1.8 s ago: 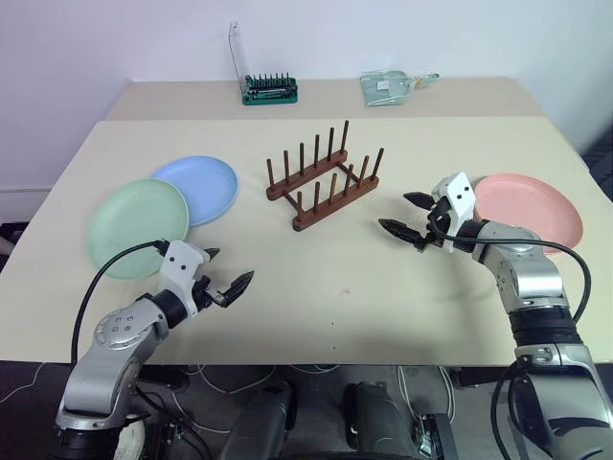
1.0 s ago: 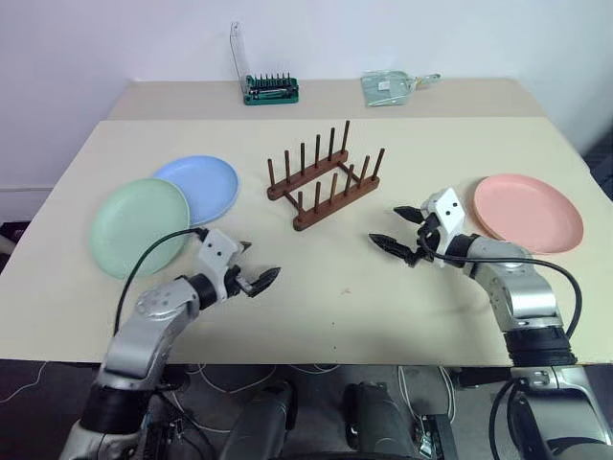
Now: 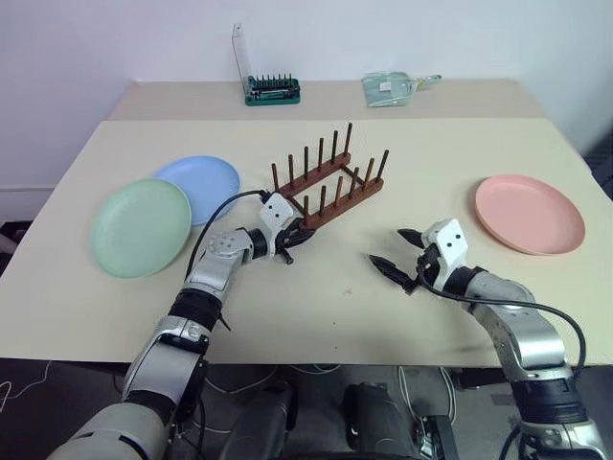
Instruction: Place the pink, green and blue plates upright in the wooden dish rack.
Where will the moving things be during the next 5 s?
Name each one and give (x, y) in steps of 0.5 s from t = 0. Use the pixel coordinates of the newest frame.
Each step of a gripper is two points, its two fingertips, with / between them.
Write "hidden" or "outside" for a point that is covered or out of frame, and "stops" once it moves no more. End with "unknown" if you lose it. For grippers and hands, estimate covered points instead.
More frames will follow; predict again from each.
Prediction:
wooden dish rack: (329, 182) (362, 203) (395, 224) (395, 225) (390, 210) (386, 198) stops
left gripper: (305, 218)/(316, 230) (325, 232)/(334, 250) (346, 245)/(351, 270) (348, 265)/(352, 284) (344, 251)/(348, 258) (329, 235)/(337, 243) (174, 249)/(183, 234) (98, 270)/(104, 244) (121, 272)/(128, 253) (228, 249)/(253, 268) (261, 241)/(289, 271)
right gripper: (397, 230)/(369, 255) (421, 242)/(393, 269) (445, 255)/(417, 284) (433, 259)/(420, 274) (420, 246)/(416, 252) (413, 231)/(402, 244) (366, 232)/(353, 264) (328, 235)/(319, 278) (332, 239)/(323, 281) (449, 210)/(421, 242) (481, 201)/(460, 222)

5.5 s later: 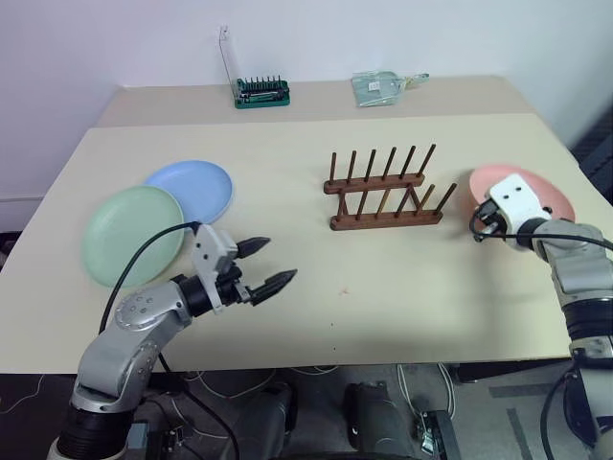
pink plate: (522, 202) (473, 94) (453, 104) (449, 126) (446, 147) (445, 156) stops
green plate: (132, 235) (132, 235) (132, 235) (132, 235) (132, 235) (132, 235) (132, 235) (132, 235) (187, 195) (242, 155) (269, 139)
blue plate: (192, 193) (192, 193) (192, 193) (192, 193) (192, 193) (192, 193) (192, 193) (192, 193) (184, 194) (177, 196) (174, 196)
left gripper: (271, 239)/(297, 269) (257, 229)/(285, 255) (264, 229)/(292, 256) (261, 224)/(290, 250) (255, 218)/(285, 243) (144, 194)/(190, 196) (84, 298)/(89, 272) (105, 271)/(107, 261) (149, 217)/(150, 206) (193, 162)/(192, 151) (215, 141)/(213, 131)
right gripper: (486, 199)/(478, 209) (474, 87)/(466, 92) (472, 80)/(464, 82) (488, 64)/(469, 72) (508, 43)/(475, 57) (372, 121)/(359, 172) (313, 199)/(304, 240) (312, 205)/(303, 245) (295, 189)/(290, 233) (277, 172)/(276, 221) (272, 184)/(275, 206)

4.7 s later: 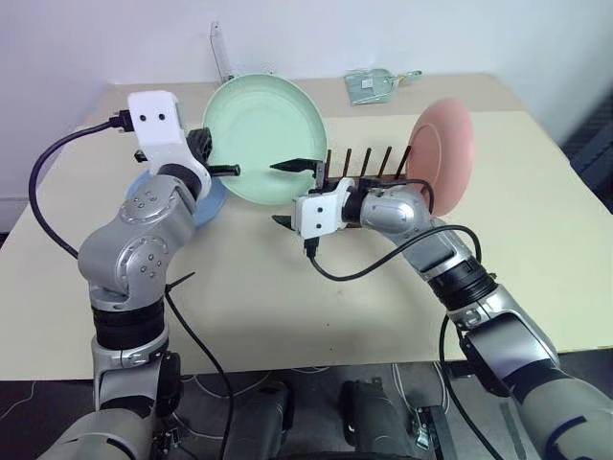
green plate: (264, 139) (270, 139) (285, 127) (368, 63) (392, 114) (386, 149) (387, 157) stops
blue plate: (174, 196) (174, 196) (174, 196) (174, 196) (174, 196) (174, 196) (174, 196) (174, 196) (187, 186) (205, 172) (283, 132)
left gripper: (211, 140)/(209, 129) (206, 133)/(206, 112) (170, 116)/(181, 62) (189, 178)/(231, 193) (275, 217)/(305, 248) (283, 219)/(313, 251) (282, 218)/(312, 249) (154, 214)/(162, 202) (149, 205)/(149, 195) (166, 195)/(164, 187) (231, 140)/(229, 131)
right gripper: (270, 166)/(271, 217) (272, 190)/(276, 202) (287, 173)/(292, 180) (360, 78)/(371, 76) (391, 100)/(400, 100) (379, 110)/(390, 110) (374, 111)/(408, 88) (289, 161)/(310, 117) (275, 183)/(283, 168) (284, 193)/(280, 236) (269, 165)/(270, 214)

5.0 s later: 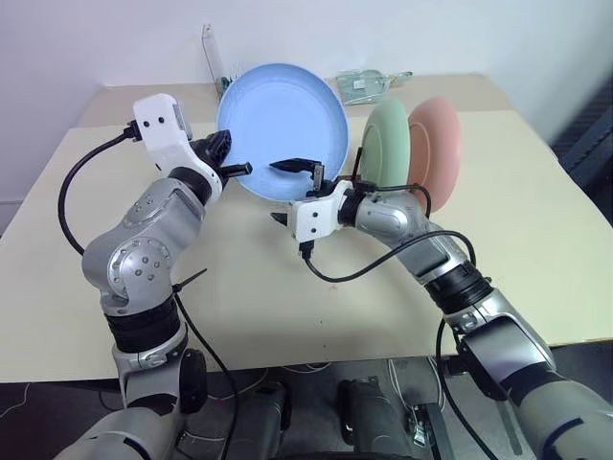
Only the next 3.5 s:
blue plate: (283, 132) (275, 131) (299, 118) (329, 100) (334, 135) (335, 154) (338, 157) (341, 159)
left gripper: (231, 140)/(229, 131) (231, 139)/(228, 127) (224, 162)/(245, 157) (239, 203)/(271, 224) (250, 210)/(281, 233) (248, 220)/(278, 243) (237, 233)/(267, 255) (227, 242)/(256, 264)
right gripper: (269, 165)/(270, 214) (272, 180)/(277, 191) (294, 138)/(301, 143) (322, 84)/(331, 84) (324, 103)/(334, 101) (342, 141)/(359, 133) (378, 200)/(397, 181) (402, 249)/(423, 224)

